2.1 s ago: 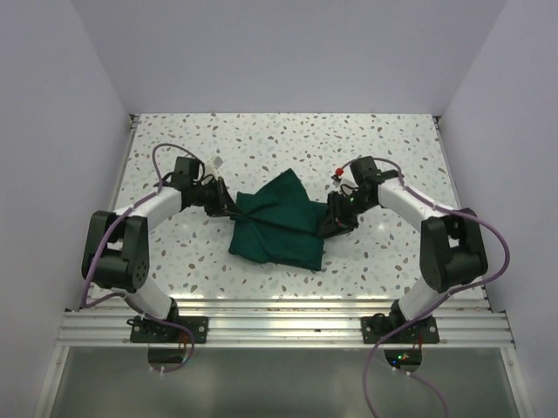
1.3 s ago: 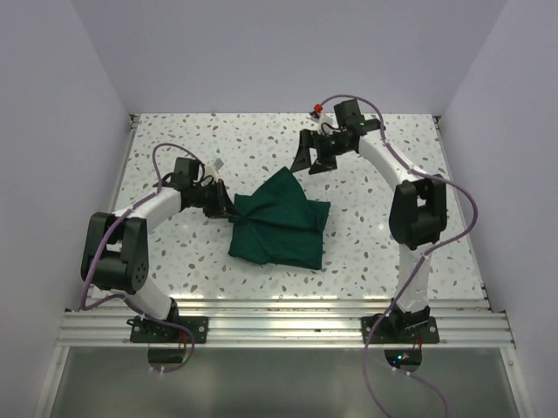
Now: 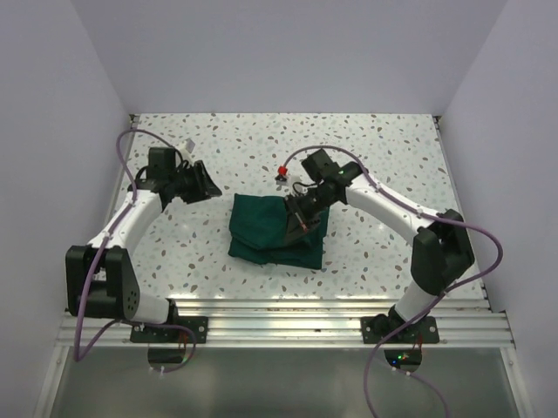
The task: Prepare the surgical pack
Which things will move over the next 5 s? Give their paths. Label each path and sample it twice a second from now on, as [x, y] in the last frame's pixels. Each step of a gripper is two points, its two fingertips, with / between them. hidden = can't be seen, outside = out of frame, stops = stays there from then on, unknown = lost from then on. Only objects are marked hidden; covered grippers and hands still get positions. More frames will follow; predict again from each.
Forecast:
green cloth-wrapped surgical pack: [278, 232] [280, 238] [280, 244] [280, 246] [281, 246] [278, 242] [274, 237] [271, 233] stops
robot's left gripper: [211, 196]/[221, 192] [215, 202]/[223, 199] [217, 204]/[224, 201] [217, 213]/[225, 209] [222, 227]/[225, 225] [219, 224]/[225, 221] [212, 209]/[218, 207] [222, 193]/[234, 192] [228, 194]/[239, 194] [231, 195]/[241, 195] [233, 196]/[243, 196]
robot's right gripper: [285, 242]/[285, 242] [283, 272]/[283, 272] [276, 286]/[279, 285] [275, 286]/[288, 277] [342, 232]/[343, 232] [334, 242]/[334, 242] [313, 220]/[313, 220] [315, 206]/[333, 209] [306, 261]/[328, 264] [295, 263]/[315, 266] [292, 269]/[292, 269]

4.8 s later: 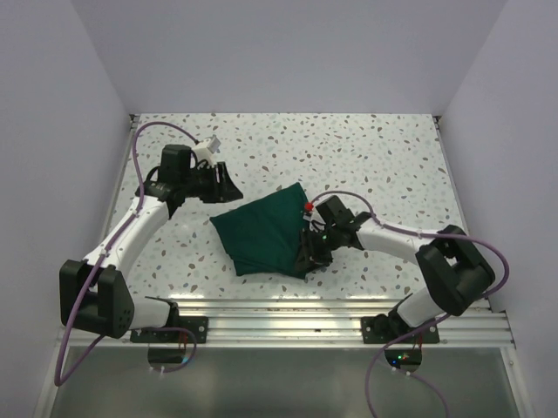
robot's left gripper: [232, 195]/[242, 195] [233, 195]/[243, 195] [240, 195]/[251, 196] [242, 200]/[254, 202] [259, 219]/[270, 226] [272, 249]/[282, 263] [268, 255]/[278, 272] [265, 261]/[275, 276] [266, 261]/[269, 266] [269, 259]/[271, 262] [271, 258]/[273, 261]
robot's right gripper: [293, 271]/[299, 272] [282, 250]/[282, 250] [292, 290]/[292, 291] [293, 289]/[296, 289] [296, 293]/[313, 293] [318, 253]/[342, 261] [322, 251]/[346, 259] [322, 253]/[345, 259] [320, 256]/[341, 263] [310, 263]/[311, 264] [291, 259]/[291, 259]

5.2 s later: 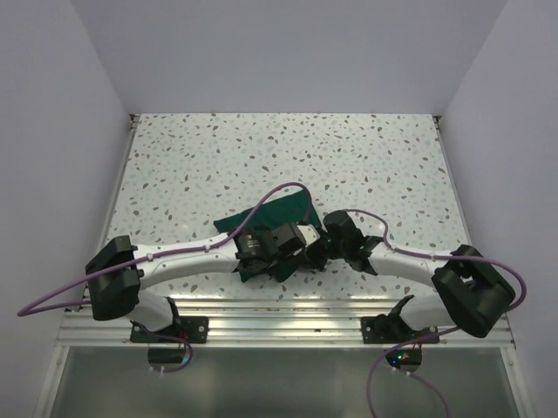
robot's right gripper: [286, 261]/[286, 261] [281, 255]/[281, 255] [278, 244]/[278, 244] [293, 236]/[306, 248] [291, 239]/[307, 257] [286, 232]/[301, 253] [279, 223]/[295, 245] [278, 225]/[292, 246] [280, 233]/[281, 234] [279, 218]/[295, 236] [279, 238]/[297, 257]

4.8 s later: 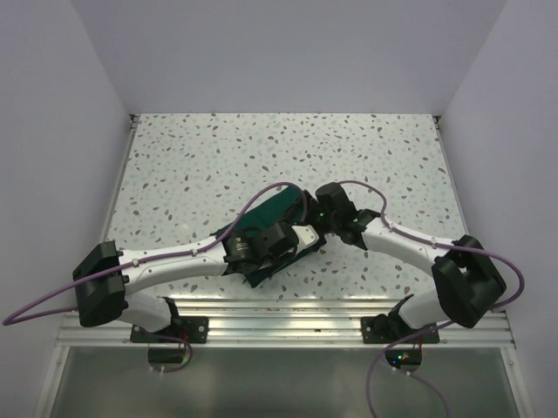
robot's right gripper: [274, 224]/[291, 243] [300, 251]/[306, 258] [295, 254]/[295, 254] [293, 249]/[293, 249] [280, 255]/[280, 255] [261, 252]/[261, 252] [301, 243]/[306, 248] [303, 244]/[310, 250] [302, 238]/[310, 245] [306, 238]/[311, 241] [303, 219]/[313, 225]

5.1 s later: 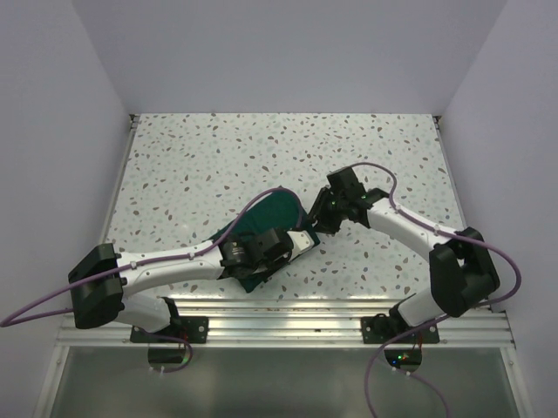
green cloth-wrapped surgical pack: [262, 239] [263, 239] [264, 239] [268, 241] [269, 242] [269, 242] [268, 242] [270, 242] stops
robot's left gripper: [272, 265]/[274, 267] [272, 265]/[274, 267] [273, 267]/[274, 270] [271, 268]/[275, 275] [274, 261]/[283, 273] [283, 273]/[285, 275] [276, 274]/[278, 275] [271, 280]/[272, 281] [267, 277]/[270, 279] [266, 250]/[267, 250] [262, 262]/[262, 262]
robot's right gripper: [303, 224]/[312, 229] [303, 228]/[307, 231] [315, 233]/[315, 233] [318, 238]/[318, 238] [316, 245]/[320, 246] [317, 247]/[322, 249] [312, 241]/[319, 243] [318, 255]/[318, 255] [323, 256]/[331, 258] [310, 238]/[310, 238] [308, 261]/[308, 261]

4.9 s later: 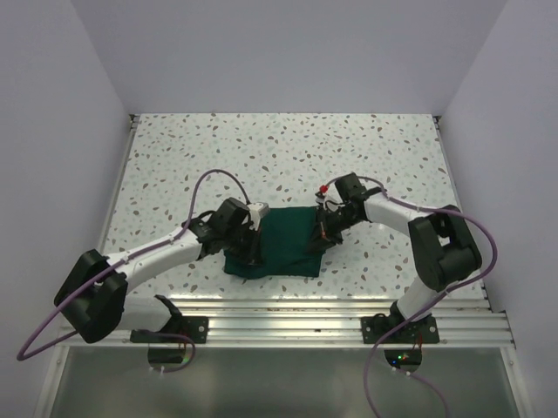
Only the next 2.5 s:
green cloth-wrapped surgical pack: [274, 242] [273, 244] [274, 244] [274, 240] [274, 219] [275, 201]
robot's left gripper: [262, 262]/[262, 262] [261, 261]/[262, 261] [256, 229]/[258, 229] [246, 221]/[249, 222] [238, 218]/[242, 219] [232, 226]/[258, 232]
robot's right gripper: [305, 251]/[305, 251] [313, 257]/[313, 257] [298, 267]/[298, 267] [278, 279]/[278, 279] [276, 249]/[276, 249] [282, 250]/[309, 242]

